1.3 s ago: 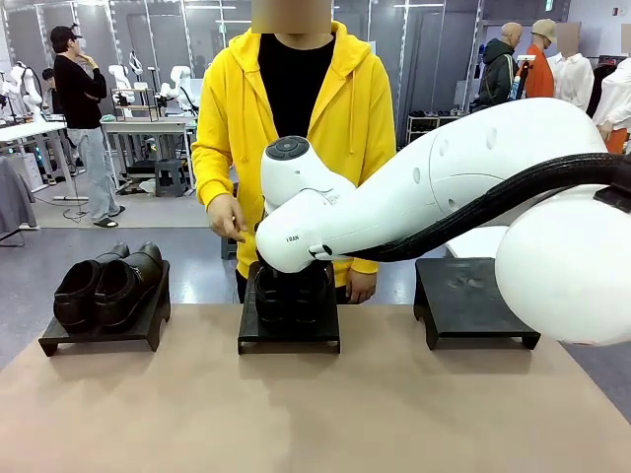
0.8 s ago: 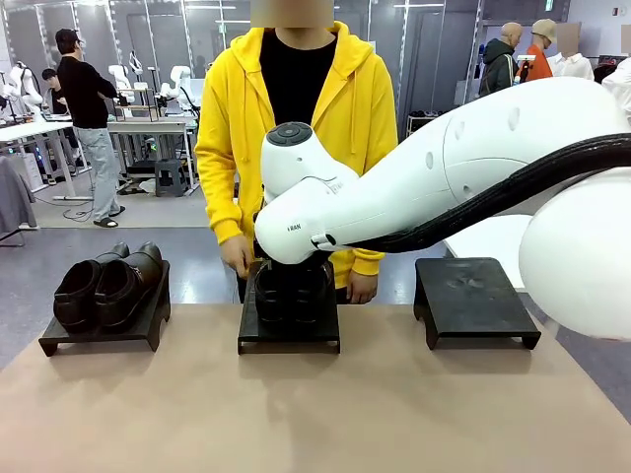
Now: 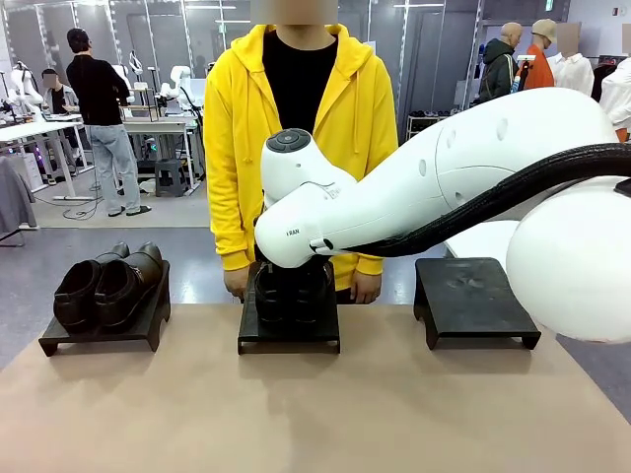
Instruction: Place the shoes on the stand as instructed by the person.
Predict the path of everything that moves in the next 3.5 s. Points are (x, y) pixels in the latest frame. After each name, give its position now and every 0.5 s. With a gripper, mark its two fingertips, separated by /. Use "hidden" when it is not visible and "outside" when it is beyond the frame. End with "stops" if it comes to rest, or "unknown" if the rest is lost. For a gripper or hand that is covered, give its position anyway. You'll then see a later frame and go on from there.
robot's right gripper: (307, 270)/(272, 268) (307, 270)/(272, 268) (319, 262)/(283, 255) (382, 237)/(352, 209) (503, 277)/(483, 236) (581, 313)/(571, 263) (616, 312)/(615, 258) (616, 309)/(618, 255)

